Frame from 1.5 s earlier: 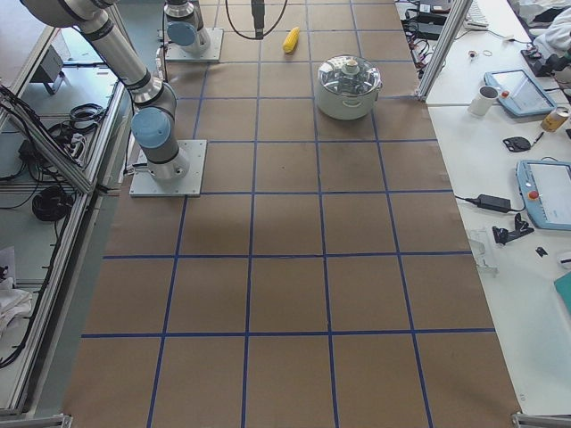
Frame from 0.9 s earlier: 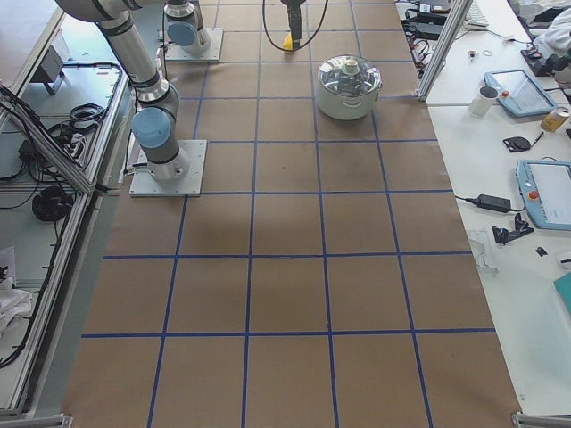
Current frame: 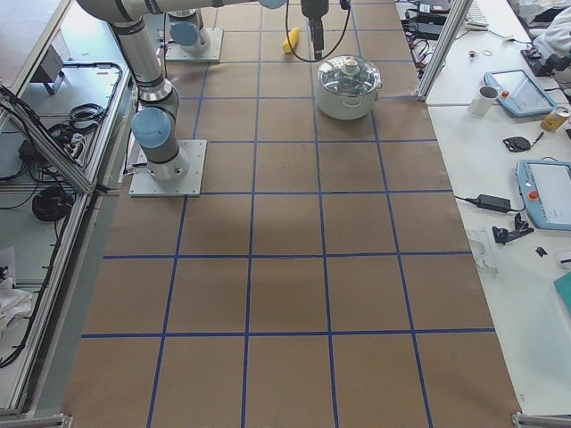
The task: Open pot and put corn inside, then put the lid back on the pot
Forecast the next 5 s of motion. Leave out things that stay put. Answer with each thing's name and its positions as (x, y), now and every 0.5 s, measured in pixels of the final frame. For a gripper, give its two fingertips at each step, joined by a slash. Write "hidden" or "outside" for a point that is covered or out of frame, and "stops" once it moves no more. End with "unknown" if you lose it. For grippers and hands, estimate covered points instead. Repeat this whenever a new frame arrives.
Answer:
robot's left gripper: outside outside outside outside/(308, 3) (286, 11)/(304, 15) (283, 25)/(299, 30) (283, 36)/(299, 42) (283, 38)/(299, 44) (284, 41)/(297, 45) (287, 43)/(295, 45) (295, 34)/(300, 36)
robot's right gripper: (316, 44)/(319, 60) (316, 47)/(319, 63) (312, 51)/(316, 66) (314, 52)/(317, 68) (344, 53)/(348, 68) (355, 53)/(358, 68) (349, 55)/(352, 69) (349, 60)/(352, 73) (351, 64)/(354, 76) stops

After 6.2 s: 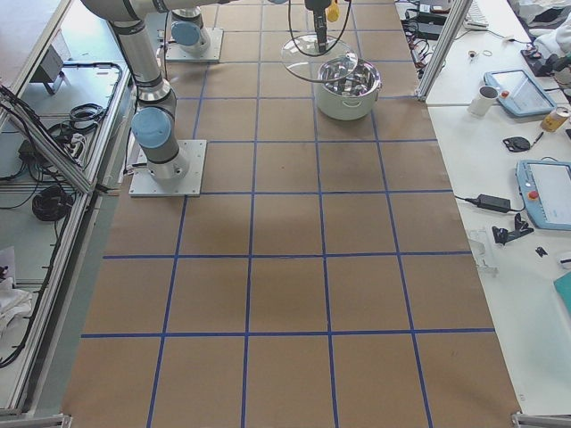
glass pot lid: (319, 58) (317, 61) (317, 61) (317, 61) (317, 61) (318, 61) (322, 61) (328, 61) (340, 63) (347, 65) (348, 69)
yellow corn cob: (332, 10) (350, 25) (352, 42) (354, 58) (355, 73) (351, 82) (348, 85) stops
robot's left gripper: (329, 12)/(335, 12) (345, 26)/(352, 25) (355, 49)/(361, 48) (355, 67)/(362, 65) (353, 72)/(360, 70) (350, 70)/(364, 66) (348, 63)/(367, 58) (347, 39)/(368, 33) (348, 8)/(368, 3) outside outside
robot's right gripper: (323, 45)/(324, 53) (320, 48)/(321, 56) (320, 48)/(321, 56) (320, 48)/(321, 56) (320, 48)/(321, 56) (320, 48)/(321, 56) (321, 47)/(322, 55) (333, 49)/(334, 58) (348, 50)/(349, 58) (350, 56)/(352, 63) (358, 62)/(361, 69)

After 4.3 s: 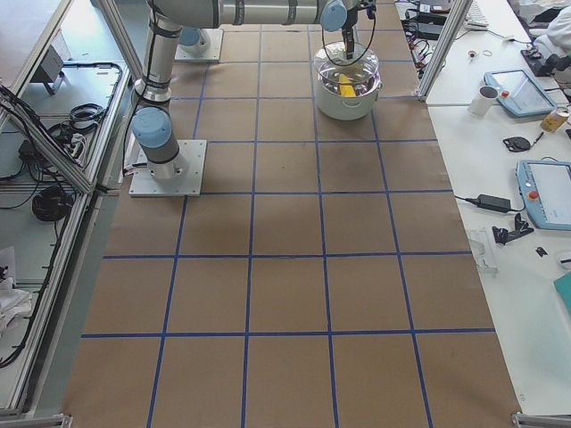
glass pot lid: (346, 63) (348, 67) (349, 71) stops
robot's right gripper: (348, 53)/(350, 61) (354, 58)/(357, 65) (359, 63)/(361, 71) (354, 66)/(356, 74) stops

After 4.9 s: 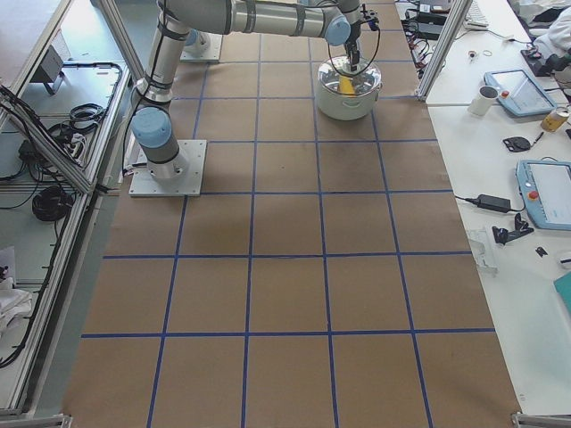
robot's right gripper: (352, 66)/(355, 73) (352, 66)/(355, 73) (353, 66)/(356, 73) (352, 67)/(355, 74) (352, 65)/(354, 73) (351, 66)/(354, 74) (351, 67)/(354, 74) (350, 68)/(352, 75) (350, 62)/(355, 74) (342, 50)/(347, 64) (318, 49)/(319, 64)

